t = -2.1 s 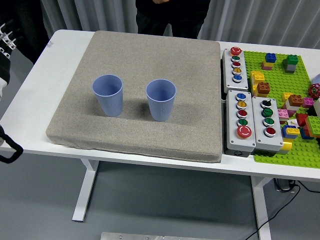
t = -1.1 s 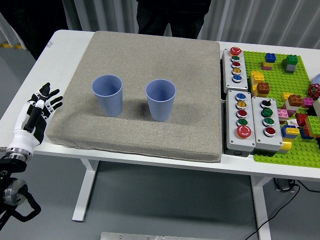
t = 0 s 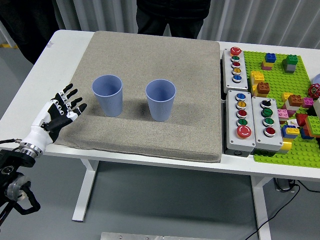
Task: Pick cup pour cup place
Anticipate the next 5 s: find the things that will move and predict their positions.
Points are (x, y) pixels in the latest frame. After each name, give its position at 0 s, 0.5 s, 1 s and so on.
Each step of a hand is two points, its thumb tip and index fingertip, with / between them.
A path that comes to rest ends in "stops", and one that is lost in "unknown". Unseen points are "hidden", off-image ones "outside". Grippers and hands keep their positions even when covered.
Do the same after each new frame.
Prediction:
robot hand: (85, 105)/(71, 85) (97, 105)/(85, 85) (98, 103)/(86, 84) (101, 104)/(89, 85) (107, 103)/(95, 84) (110, 102)/(98, 83) (113, 101)/(101, 83) (115, 101)/(102, 83) (118, 101)/(106, 84) (119, 100)/(108, 83) (121, 99)/(110, 84)

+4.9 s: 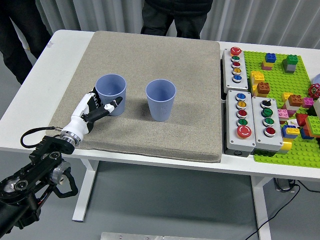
blue plastic cup: (111, 94) (111, 94) (112, 94) (111, 94) (107, 91) (108, 76) (121, 62) (134, 63) (139, 65) (141, 67) (143, 68)
robot hand: (121, 98)/(110, 83) (122, 100)/(111, 86) (123, 98)/(113, 85) (123, 97)/(112, 83) (118, 92)/(105, 79) (120, 83)/(107, 62) (132, 78)/(123, 44) (143, 81)/(140, 44) (145, 82)/(147, 47) (145, 84)/(150, 49) (145, 84)/(152, 50)

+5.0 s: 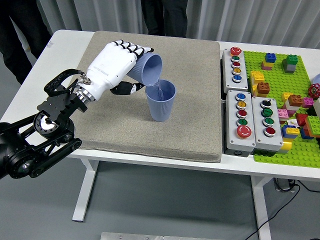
blue plastic cup: (143, 68) (143, 68) (144, 67) (147, 66) (148, 65) (149, 68) (149, 68) (143, 56) (118, 33) (94, 51) (89, 73)
robot hand: (145, 85)/(153, 50) (144, 84)/(152, 50) (145, 83)/(153, 49) (146, 81)/(157, 47) (146, 81)/(159, 47) (147, 83)/(161, 50) (147, 83)/(161, 50) (144, 73)/(152, 38) (131, 49)/(120, 13) (108, 55)/(88, 36) (103, 74)/(83, 59)

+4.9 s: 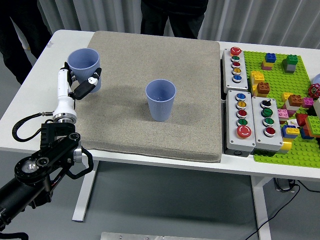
blue plastic cup: (86, 70) (98, 84) (98, 87) (101, 89) (102, 91) stops
robot hand: (99, 70)/(80, 55) (111, 86)/(92, 69) (112, 89)/(93, 73) (114, 91)/(95, 74) (117, 93)/(95, 75) (119, 94)/(93, 73) (106, 95)/(78, 71) (85, 62)/(50, 32) (69, 0)/(42, 0) (18, 0)/(23, 0) (0, 0)/(11, 0)

